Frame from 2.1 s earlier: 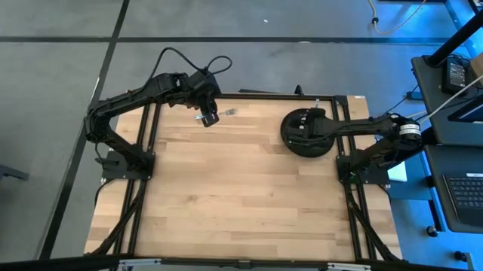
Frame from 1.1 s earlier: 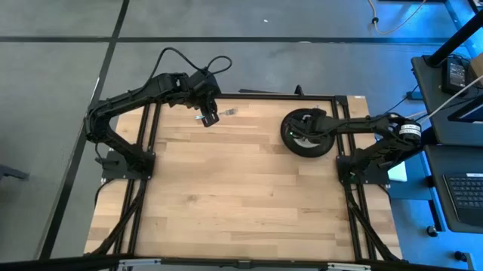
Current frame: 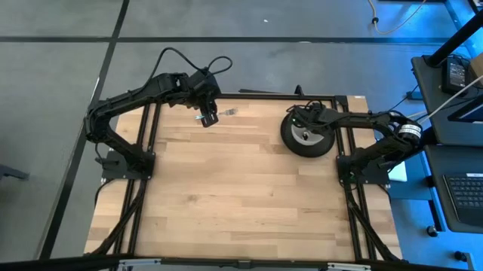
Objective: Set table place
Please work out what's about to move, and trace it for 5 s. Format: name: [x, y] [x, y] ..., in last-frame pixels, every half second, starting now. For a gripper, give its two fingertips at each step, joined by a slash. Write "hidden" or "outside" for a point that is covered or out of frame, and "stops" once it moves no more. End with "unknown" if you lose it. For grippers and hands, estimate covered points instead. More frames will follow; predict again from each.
white bowl: [308, 129] [307, 131] [306, 132] [305, 133] [305, 135] [304, 139] stops
robot's right gripper: [309, 120]/[310, 121] [307, 121]/[309, 122] [304, 125]/[306, 126] [303, 125]/[309, 126] [300, 123]/[306, 125] [297, 128]/[304, 129] [302, 133]/[308, 134] [301, 135]/[307, 137] [300, 140]/[306, 143] [299, 133]/[302, 134] [291, 155]/[291, 155]

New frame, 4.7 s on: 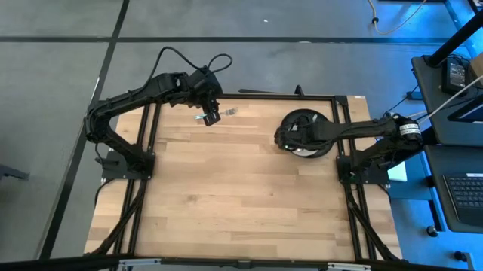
robot's left gripper: [216, 99]/[218, 104] [216, 99]/[218, 104] [216, 99]/[218, 104] [216, 99]/[218, 104] [216, 99]/[218, 104] [215, 100]/[217, 105] [203, 100]/[205, 105] [209, 109]/[210, 112] [212, 113]/[212, 116] [211, 112]/[212, 115] [209, 119]/[210, 122]
robot's right gripper: [293, 137]/[293, 137] [293, 161]/[293, 161] [293, 158]/[293, 158] [299, 152]/[299, 152] [303, 147]/[303, 147] [272, 144]/[274, 144] [241, 126]/[244, 125] [240, 111]/[243, 108] [250, 125]/[253, 123] stops

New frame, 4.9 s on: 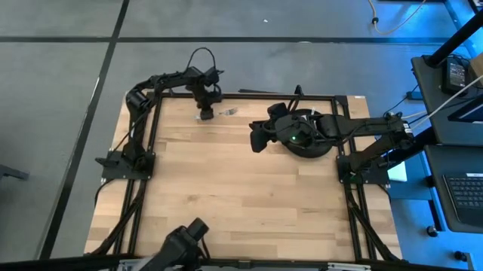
fork with light blue handle: [217, 114] [217, 113] [216, 112] [216, 112] [218, 115] [217, 115] [219, 116] [228, 114] [242, 109] [251, 113] [266, 117]
robot's left gripper: [211, 116]/[211, 119] [212, 114]/[213, 116] [216, 109]/[216, 112] [215, 111]/[214, 114] [215, 117]/[215, 120] [216, 114]/[216, 118] [217, 117]/[217, 117] [231, 112]/[231, 113] [239, 110]/[239, 110] [251, 112]/[251, 112] [267, 115]/[267, 115]
robot's right gripper: [250, 125]/[253, 123] [250, 125]/[253, 123] [251, 125]/[254, 124] [250, 125]/[254, 124] [250, 125]/[254, 124] [250, 126]/[254, 124] [250, 126]/[254, 124] [251, 126]/[254, 124] [282, 120]/[284, 118] [312, 119]/[313, 117] [337, 103]/[338, 101]

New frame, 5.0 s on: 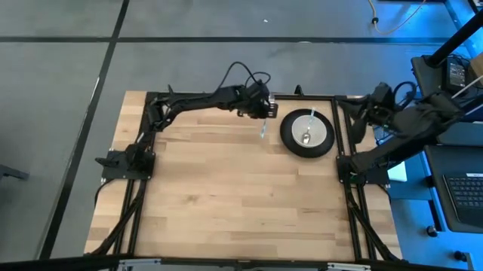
fork with light blue handle: [266, 117] [266, 124] [256, 138] [232, 158] [226, 171] [221, 175] [215, 173] stops
robot's left gripper: [267, 115]/[267, 115] [267, 123]/[267, 123] [258, 138]/[259, 138] [233, 156]/[234, 156] [230, 167]/[231, 168] [224, 175]/[224, 175] [218, 168]/[218, 168] [214, 172]/[215, 172] [212, 173]/[215, 173] [211, 173]/[214, 173] [209, 169]/[212, 169]
robot's right gripper: [337, 103]/[338, 101] [349, 105]/[350, 103] [349, 105]/[350, 103] [349, 105]/[350, 103] [348, 113]/[348, 111] [348, 118]/[348, 116] stops

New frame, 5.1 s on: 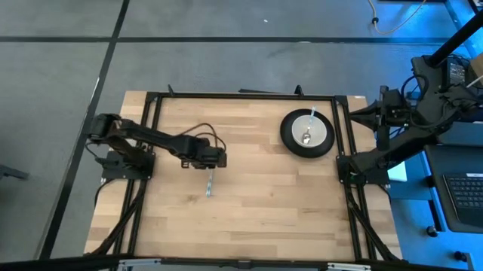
robot's left gripper: [209, 165]/[213, 165] [211, 160]/[214, 159] [211, 164]/[214, 163] [229, 141]/[231, 141] [228, 133]/[229, 133] [231, 136]/[231, 136] [231, 131]/[231, 132] [231, 126]/[231, 127] stops
robot's right gripper: [347, 118]/[348, 116] [342, 125]/[342, 123] [334, 144]/[335, 142] [312, 165]/[313, 163] [306, 162]/[306, 160] [299, 162]/[299, 160] [295, 156]/[296, 155] [294, 155]/[294, 153] [292, 156]/[292, 154] stops

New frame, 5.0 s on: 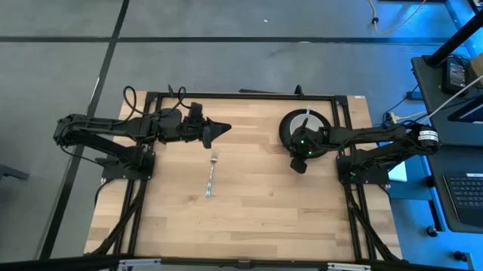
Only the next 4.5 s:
spoon with light blue handle: [306, 126] [307, 123] [307, 123] [307, 124] [308, 124] [307, 125] [306, 125] [305, 121] [306, 123] [303, 136]
white bowl: [307, 131] [309, 129] [309, 129] [309, 129] [308, 130] [307, 130] [306, 131] [308, 127] [309, 129] [296, 138]
black plate: [306, 133] [307, 132] [307, 132] [307, 132] [307, 132] [306, 132] [305, 132] [306, 132] [306, 133] [285, 145]
robot's right gripper: [290, 156]/[290, 155] [292, 156]/[292, 155] [291, 154]/[291, 154] [288, 158]/[288, 158] [285, 149]/[288, 144] [286, 154]/[288, 149] [287, 150]/[289, 146] [292, 154]/[295, 150] [291, 154]/[292, 153] [276, 167]/[276, 166]

